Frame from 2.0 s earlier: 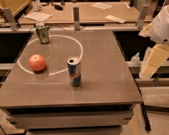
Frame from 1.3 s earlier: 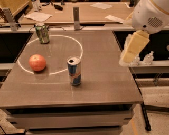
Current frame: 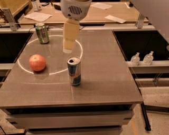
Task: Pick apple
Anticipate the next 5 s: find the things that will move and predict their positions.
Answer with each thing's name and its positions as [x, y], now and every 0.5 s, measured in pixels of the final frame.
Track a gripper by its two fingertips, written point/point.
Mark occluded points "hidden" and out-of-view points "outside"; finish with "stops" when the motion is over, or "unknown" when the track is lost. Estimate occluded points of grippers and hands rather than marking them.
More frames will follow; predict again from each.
robot gripper: [67, 52]/[71, 17] [67, 52]/[70, 17] [62, 55]/[65, 21] [55, 60]/[58, 26] [50, 67]/[53, 33] [44, 70]/[47, 37] [37, 72]/[42, 40] [33, 73]/[39, 41] [34, 74]/[39, 43] [35, 75]/[40, 45] [35, 76]/[40, 47]

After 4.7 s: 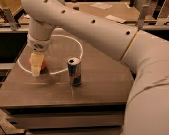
red apple: [38, 63] [38, 63] [38, 64] [38, 66] [38, 66] [40, 64] [46, 59] [54, 54] [60, 51] [63, 49] [73, 46]
robot gripper: [35, 75]/[40, 45] [35, 77]/[40, 48] [34, 75]/[38, 54] [33, 73]/[36, 59] [33, 72]/[35, 60] [35, 71]/[37, 59] [42, 67]/[43, 55] [51, 61]/[51, 50] [58, 57]/[57, 47] [60, 56]/[60, 46] [68, 52]/[68, 43]

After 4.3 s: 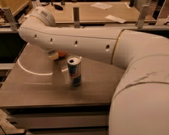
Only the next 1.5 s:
red apple: [60, 50] [70, 47] [88, 47] [104, 47]
robot gripper: [58, 57]/[57, 46] [65, 53]/[65, 44] [69, 50]/[69, 44] [70, 48]/[70, 45]

